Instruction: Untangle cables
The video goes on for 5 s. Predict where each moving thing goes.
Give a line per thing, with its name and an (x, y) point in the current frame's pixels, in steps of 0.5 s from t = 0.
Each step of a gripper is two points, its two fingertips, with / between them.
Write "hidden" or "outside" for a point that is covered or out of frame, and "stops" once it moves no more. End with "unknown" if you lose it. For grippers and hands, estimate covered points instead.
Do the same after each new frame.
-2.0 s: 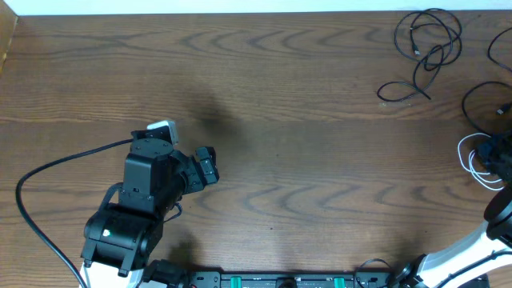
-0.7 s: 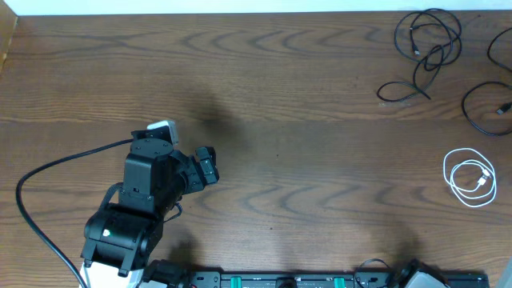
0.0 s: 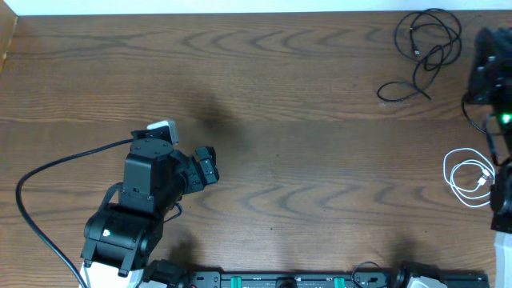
robot's right gripper: (480, 34)/(491, 34) (423, 67)/(476, 62) (440, 69)/(508, 54) (433, 68)/(498, 54) (425, 97)/(487, 85) (414, 143)/(473, 135) (386, 157)/(432, 151) (382, 163)/(426, 161) stops

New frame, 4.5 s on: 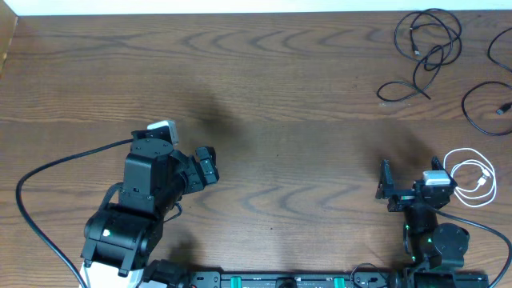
robot's left gripper: (171, 161)/(213, 152) (171, 161)/(213, 152) (171, 161)/(213, 152) (163, 178)/(204, 169) (142, 193)/(182, 185) (145, 167)/(186, 165) (149, 163)/(191, 163) (155, 163)/(198, 169) stops

